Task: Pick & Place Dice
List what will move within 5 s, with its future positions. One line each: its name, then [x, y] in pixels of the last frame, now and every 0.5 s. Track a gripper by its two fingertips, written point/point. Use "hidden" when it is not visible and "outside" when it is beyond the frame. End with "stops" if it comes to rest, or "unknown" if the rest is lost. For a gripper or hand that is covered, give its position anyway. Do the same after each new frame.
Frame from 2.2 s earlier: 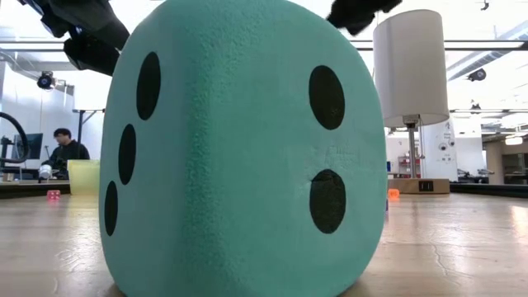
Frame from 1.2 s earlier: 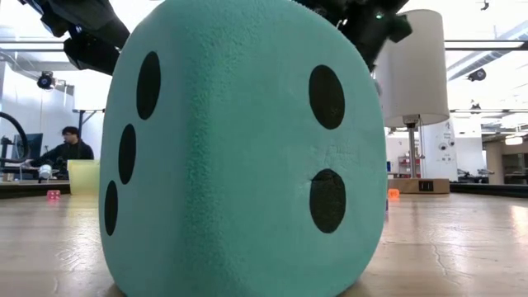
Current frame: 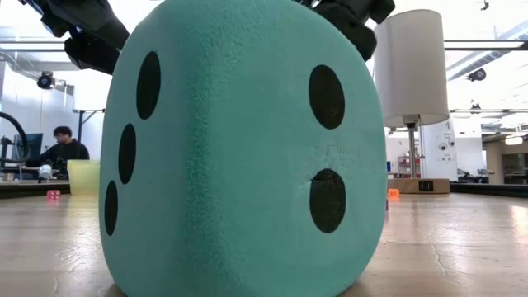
robot's left gripper: [140, 80]/[137, 52] [140, 80]/[137, 52] [140, 80]/[137, 52] [140, 80]/[137, 51] [143, 76]/[141, 44] [178, 60]/[184, 45] [171, 92]/[190, 94] [166, 124]/[185, 135] [161, 139]/[178, 155] [148, 137]/[163, 156] [150, 138]/[169, 154]
robot's right gripper: [268, 114]/[267, 115] [251, 140]/[251, 140] [243, 155]/[243, 154] [241, 149]/[241, 149] [256, 85]/[256, 85] [299, 38]/[297, 40] [302, 27]/[300, 28] stops

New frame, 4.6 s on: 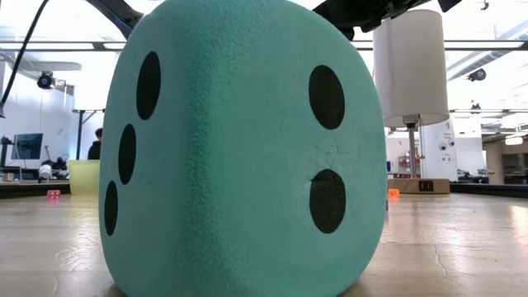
robot's left gripper: [147, 135]/[162, 154] [155, 138]/[175, 153] [162, 143]/[181, 158] [151, 142]/[170, 159] [151, 137]/[169, 154] [165, 103]/[186, 113] [186, 97]/[205, 84] [201, 100]/[220, 87] [214, 131]/[233, 125] [213, 139]/[231, 135] [212, 149]/[229, 147]
robot's right gripper: [301, 24]/[300, 26] [301, 24]/[300, 26] [301, 24]/[300, 26] [302, 24]/[300, 26] [302, 24]/[300, 26] [301, 24]/[300, 26] [305, 30]/[303, 31] [311, 27]/[309, 29] [316, 22]/[314, 24] stops

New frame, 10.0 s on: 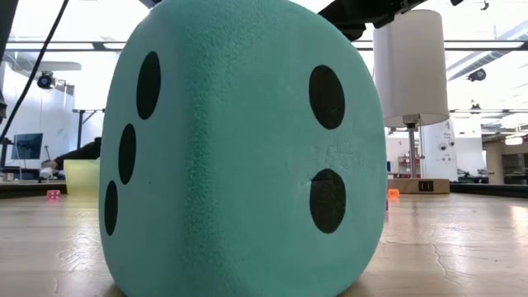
robot's left gripper: [218, 153]/[231, 150] [220, 152]/[232, 148] [221, 151]/[233, 148] [221, 147]/[231, 143] [220, 134]/[225, 130] [222, 142]/[227, 142] [222, 147]/[227, 148] [221, 154]/[225, 155] [223, 155]/[221, 153] stops

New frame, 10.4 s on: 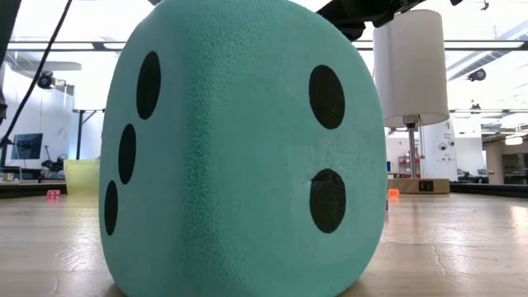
robot's left gripper: [219, 148]/[223, 145] [214, 126]/[221, 122] [183, 106]/[199, 105] [170, 123]/[194, 124] [172, 135]/[198, 135] [166, 136]/[195, 138] [163, 139]/[194, 141] stops

